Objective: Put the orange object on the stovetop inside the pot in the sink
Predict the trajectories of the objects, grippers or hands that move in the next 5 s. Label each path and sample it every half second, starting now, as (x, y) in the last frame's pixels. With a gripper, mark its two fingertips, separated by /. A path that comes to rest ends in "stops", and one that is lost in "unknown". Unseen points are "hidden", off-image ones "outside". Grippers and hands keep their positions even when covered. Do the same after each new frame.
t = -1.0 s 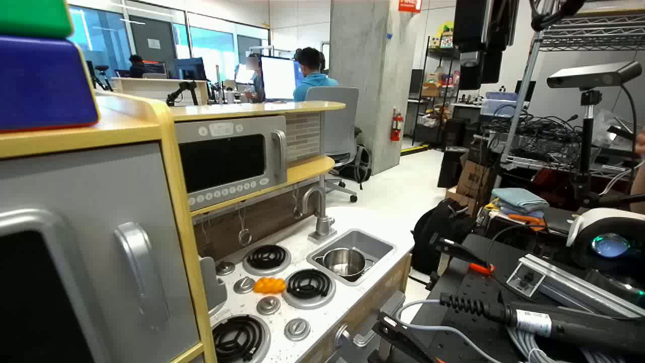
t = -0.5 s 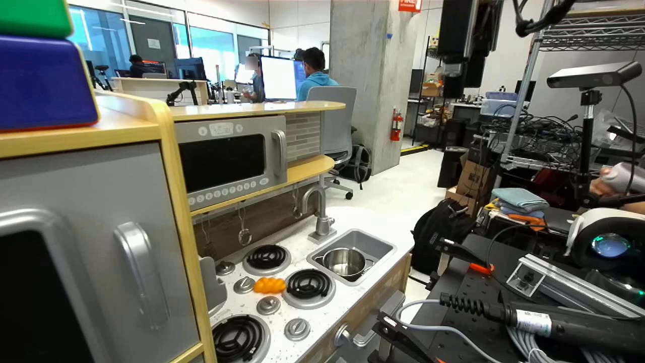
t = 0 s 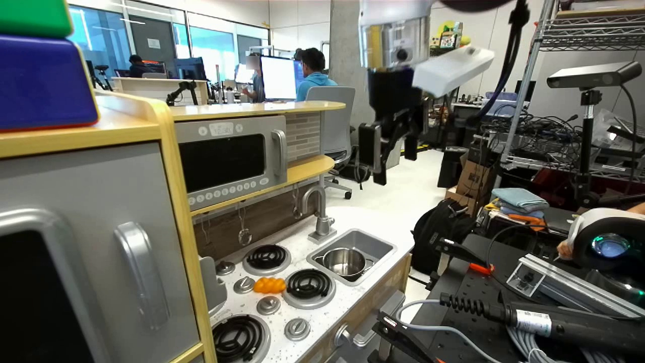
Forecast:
gripper: (410, 159)/(382, 181) (387, 187)/(357, 209) (383, 180)/(364, 198) (383, 199)/(369, 219) (371, 204)/(351, 222) (326, 235)/(298, 255) (304, 252)/(279, 277) (314, 234)/(297, 261) (317, 249)/(297, 275) (300, 265)/(277, 290) (285, 274)/(259, 298)

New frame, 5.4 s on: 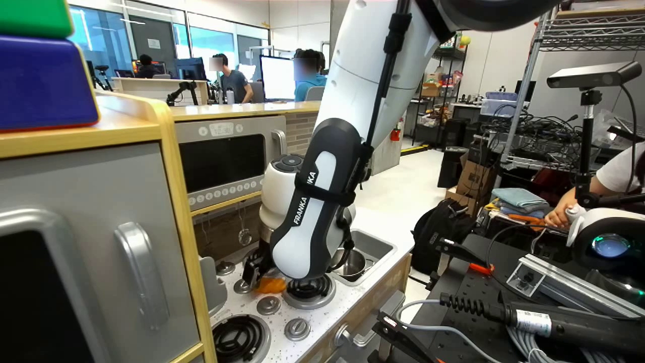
orange toy bread: (269, 285) (269, 285) (270, 282) (273, 278) (283, 271) (314, 247) (333, 242) (345, 253) (345, 265) (342, 268) (340, 270)
gripper: (283, 263)/(257, 284) (291, 271)/(265, 292) (281, 278)/(266, 289) (279, 280)/(276, 282) (287, 275)/(284, 277) (315, 253)/(313, 255) (341, 247)/(338, 249) (356, 259)/(354, 261) (353, 263)/(344, 268) (361, 252)/(340, 266) (357, 239)/(333, 255)

